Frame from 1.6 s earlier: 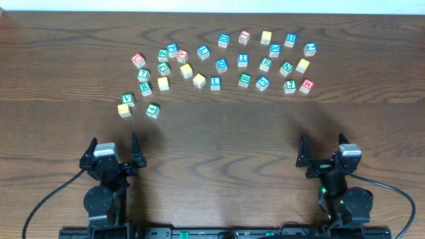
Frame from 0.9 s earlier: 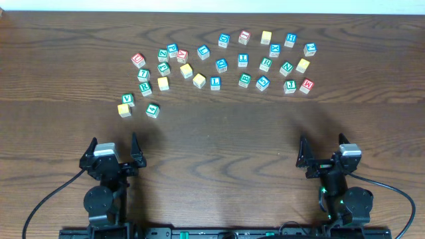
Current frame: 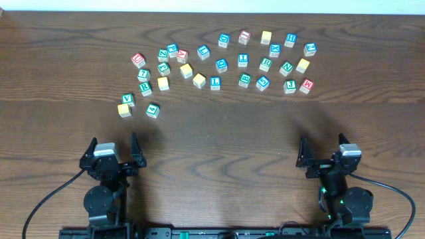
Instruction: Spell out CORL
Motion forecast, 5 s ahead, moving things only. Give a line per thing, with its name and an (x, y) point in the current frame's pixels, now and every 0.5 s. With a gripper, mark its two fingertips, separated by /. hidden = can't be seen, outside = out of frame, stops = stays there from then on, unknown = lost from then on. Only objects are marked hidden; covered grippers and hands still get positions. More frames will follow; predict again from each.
robot's left gripper: (98, 139)/(133, 134) (99, 139)/(134, 134) (101, 129)/(136, 125) (105, 97)/(139, 91) (121, 72)/(154, 67) (142, 77)/(172, 73) (154, 85)/(178, 82) (153, 74)/(175, 69) (154, 78)/(174, 73) (159, 82)/(171, 80) (161, 82)/(169, 80)

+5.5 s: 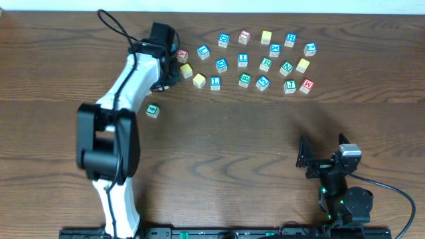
yellow letter block: (164, 83) (180, 96) (197, 108) hidden hidden hidden hidden hidden (199, 106) stops
robot's left gripper: (158, 81)/(166, 79) (182, 94)/(191, 94) (190, 108)/(199, 108) (194, 104)/(202, 103) (195, 105)/(203, 105) (196, 104)/(204, 103) (196, 104)/(204, 104) (194, 104)/(205, 104) (193, 95)/(205, 95) (172, 91)/(188, 90) (161, 110)/(183, 107)

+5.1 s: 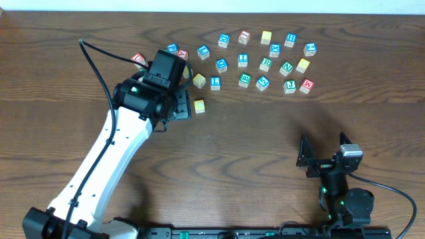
robot's left gripper: (161, 109)/(183, 106) (128, 107)/(153, 101) (118, 114)/(149, 105) (117, 114)/(151, 105) (117, 113)/(152, 104) (122, 113)/(156, 104) stops
robot's right gripper: (303, 135)/(338, 133) (294, 139)/(327, 132) (296, 112)/(329, 105) (293, 85)/(326, 84) (301, 64)/(332, 69) (307, 51)/(326, 56) (300, 51)/(315, 58) (298, 57)/(314, 64) (299, 59)/(312, 64) stops

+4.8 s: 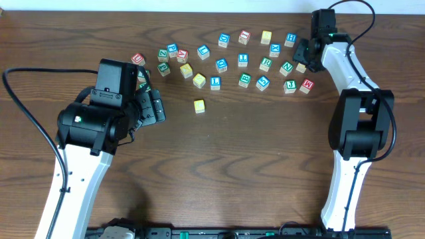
robot's right gripper: (299, 55)/(312, 60) (299, 63)/(309, 67) (300, 65)/(308, 68) (309, 44)/(320, 47) (297, 55)/(312, 58) (295, 61)/(311, 64) (296, 61)/(311, 64) (299, 64)/(307, 65) (300, 66)/(306, 67) (308, 52)/(314, 53) (260, 71)/(266, 71)

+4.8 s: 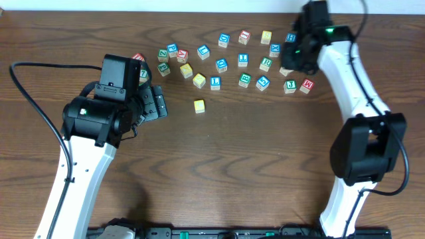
yellow letter block: hidden (233, 86) (220, 96) (219, 101) (218, 105) (218, 107) stops
robot's right gripper: (282, 63)/(289, 63) (234, 82)/(240, 82) (215, 95)/(221, 94) (213, 102)/(219, 100) (213, 105)/(220, 104) (211, 106)/(223, 104) (216, 93)/(230, 92) (244, 58)/(260, 59) (254, 55)/(269, 58) (258, 56)/(272, 60) (263, 59)/(276, 63)

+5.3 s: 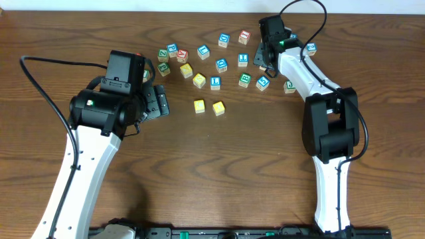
green R letter block: (265, 64) (265, 64) (265, 65) (265, 64) (263, 65) (254, 77) (241, 98) (240, 115) stops
robot's right gripper: (262, 56)/(276, 61) (260, 54)/(274, 58) (261, 59)/(269, 61) (263, 62)/(269, 63) (263, 49)/(271, 50) (247, 76)/(255, 77) (235, 95)/(242, 94) (231, 102)/(239, 101) (233, 101)/(242, 100) (242, 106)/(242, 106) (240, 104)/(240, 104)

